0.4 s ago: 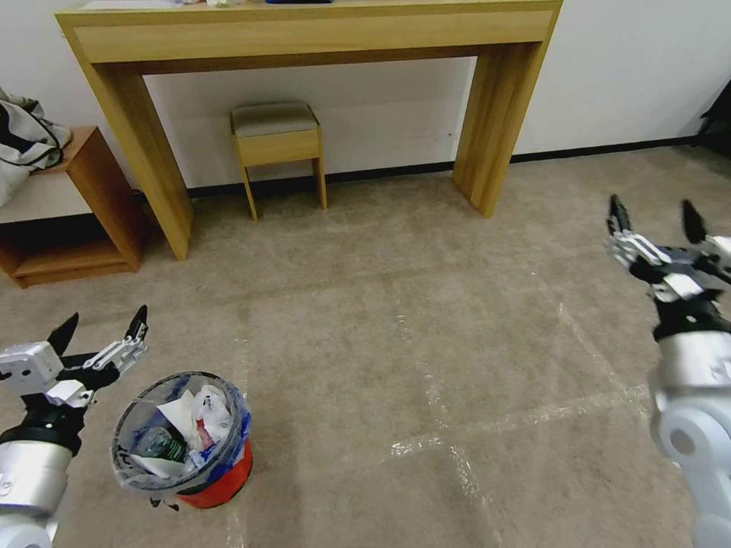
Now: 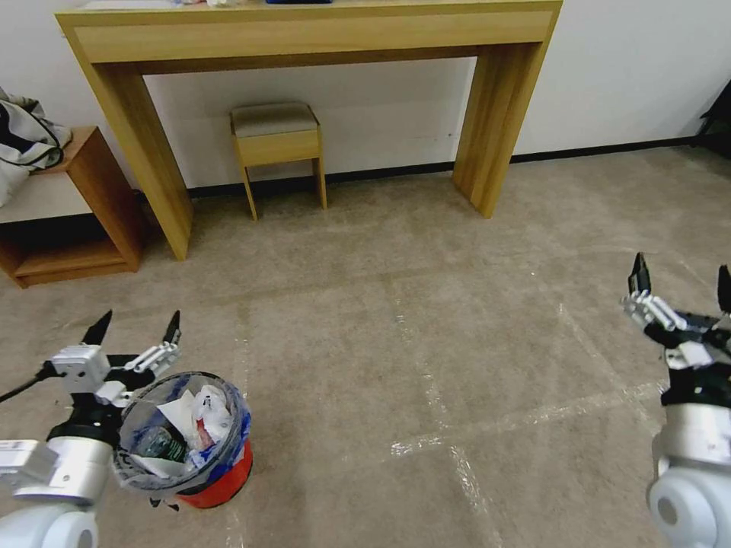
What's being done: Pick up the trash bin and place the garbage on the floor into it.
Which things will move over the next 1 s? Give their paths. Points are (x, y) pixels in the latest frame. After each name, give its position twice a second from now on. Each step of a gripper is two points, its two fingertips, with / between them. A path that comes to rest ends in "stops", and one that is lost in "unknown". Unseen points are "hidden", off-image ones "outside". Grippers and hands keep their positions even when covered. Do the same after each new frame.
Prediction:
robot's left gripper: (109, 317)/(178, 316) (154, 330)/(215, 330) (170, 337)/(229, 336)
robot's right gripper: (728, 269)/(645, 255) (659, 316)/(583, 304) (571, 329)/(509, 325)

